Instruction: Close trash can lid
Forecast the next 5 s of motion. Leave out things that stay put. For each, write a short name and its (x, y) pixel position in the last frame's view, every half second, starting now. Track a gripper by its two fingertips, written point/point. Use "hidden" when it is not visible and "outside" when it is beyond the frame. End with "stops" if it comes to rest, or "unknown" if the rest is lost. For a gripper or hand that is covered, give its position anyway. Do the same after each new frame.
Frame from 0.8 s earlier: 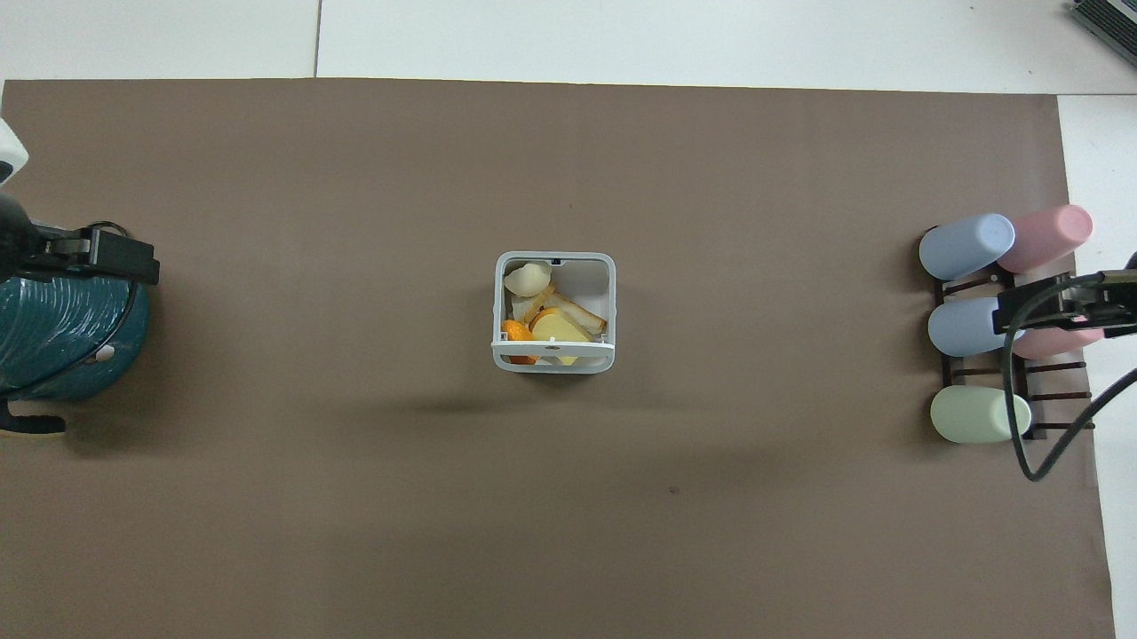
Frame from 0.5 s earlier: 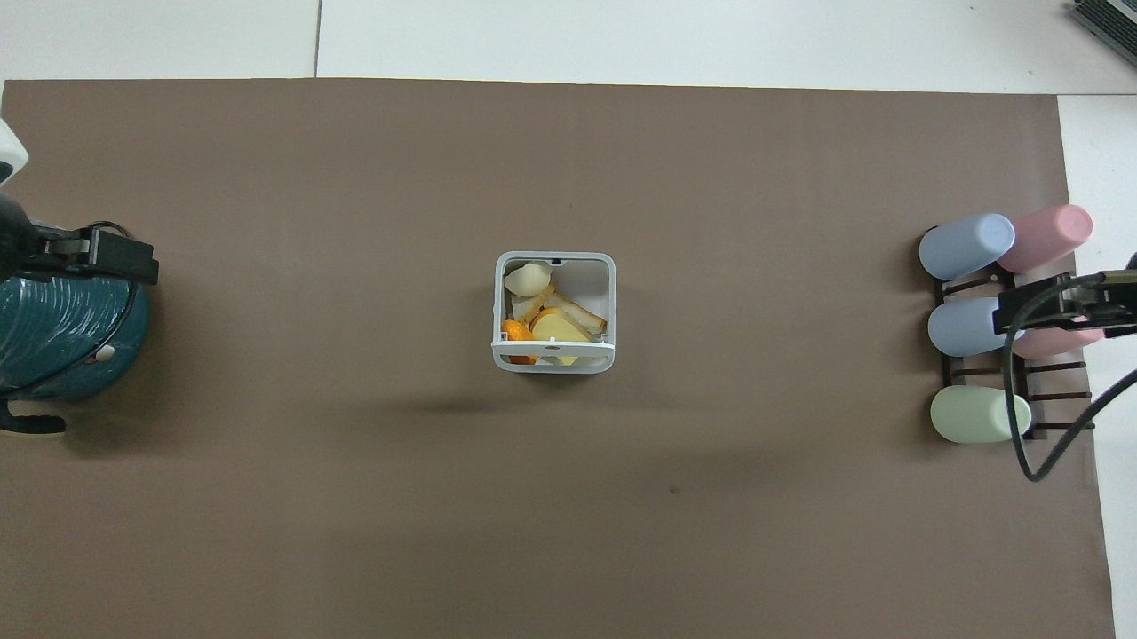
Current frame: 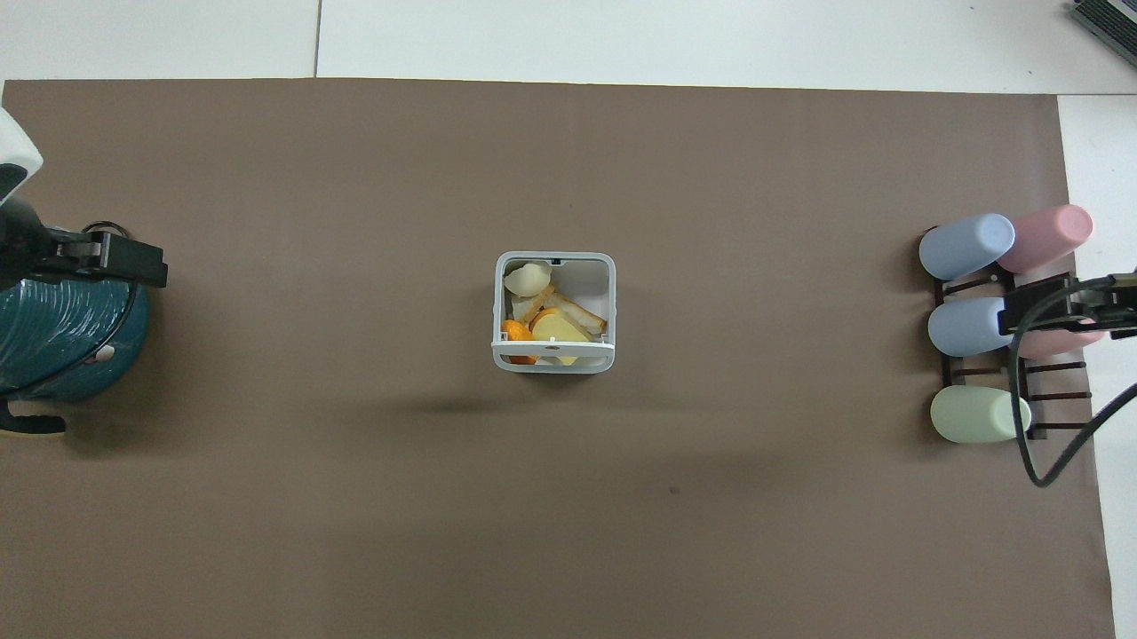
white trash can lid: (552, 355) (552, 355) (552, 355) (552, 355) (552, 355) (552, 355) (553, 343) (554, 324) (554, 314) stops
robot's left gripper: (156, 273)/(56, 271) (214, 282)/(116, 281) (333, 325)/(239, 332) (449, 354)/(363, 375) (511, 394)/(457, 410) (541, 387)/(527, 392) (538, 353)/(537, 353) (540, 296)/(539, 297) (523, 261)/(523, 261) (536, 266)/(536, 266) (537, 266)/(537, 267)

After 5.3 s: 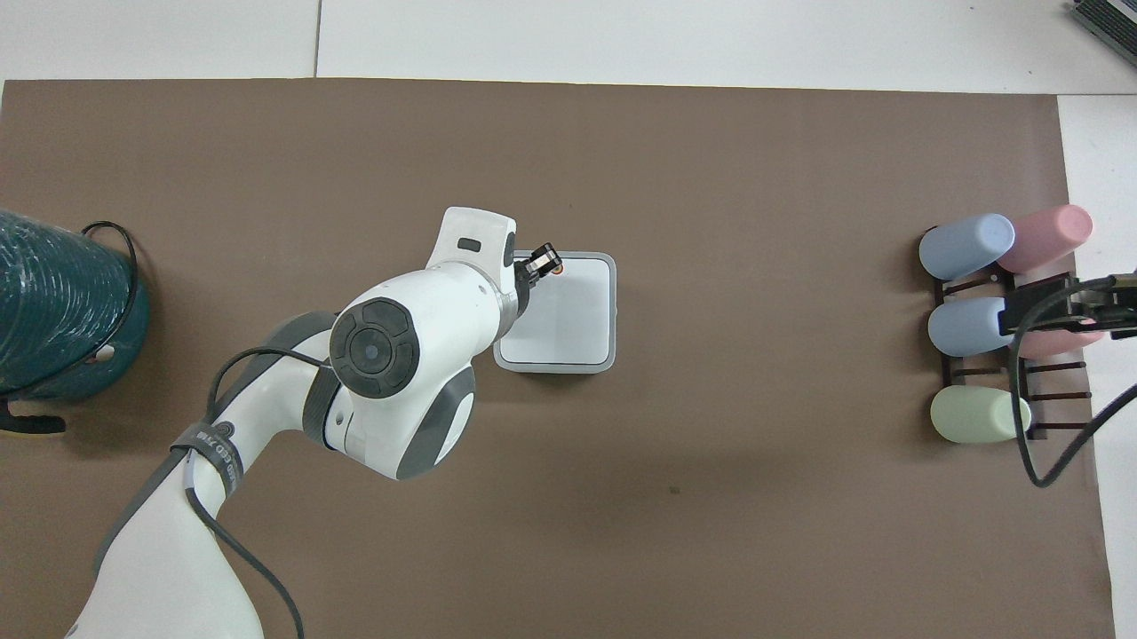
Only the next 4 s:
robot's left gripper: (538, 266)/(537, 267) (539, 264)/(538, 265) (540, 267)/(539, 268) (454, 242)/(446, 247) (269, 247)/(255, 251) (175, 279)/(151, 280) (159, 309)/(128, 310) (171, 295)/(87, 296) (177, 283)/(78, 284)

